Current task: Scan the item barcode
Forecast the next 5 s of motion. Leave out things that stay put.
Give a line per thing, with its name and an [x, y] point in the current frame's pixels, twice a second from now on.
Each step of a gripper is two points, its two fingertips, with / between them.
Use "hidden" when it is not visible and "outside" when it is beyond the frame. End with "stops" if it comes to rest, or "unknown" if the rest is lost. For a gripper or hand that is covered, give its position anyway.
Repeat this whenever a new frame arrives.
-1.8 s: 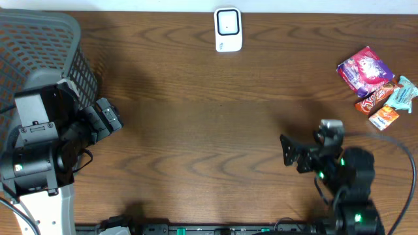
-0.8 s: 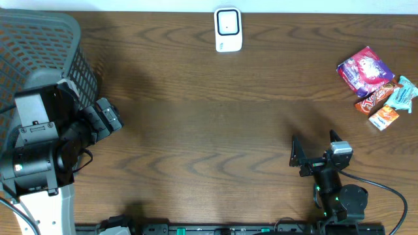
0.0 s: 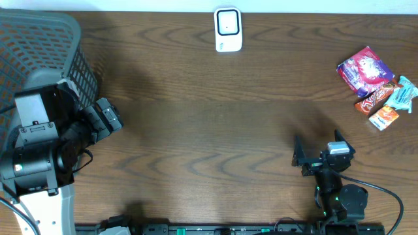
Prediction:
robot's left gripper: [80, 126]/[115, 109] [80, 126]/[115, 109] [80, 126]/[115, 109] [80, 126]/[115, 109] [82, 144]/[117, 126] [115, 139]/[149, 137] [118, 135]/[151, 137] [118, 128]/[152, 132] [118, 132]/[152, 136] [117, 132]/[152, 136] [111, 133]/[146, 134]

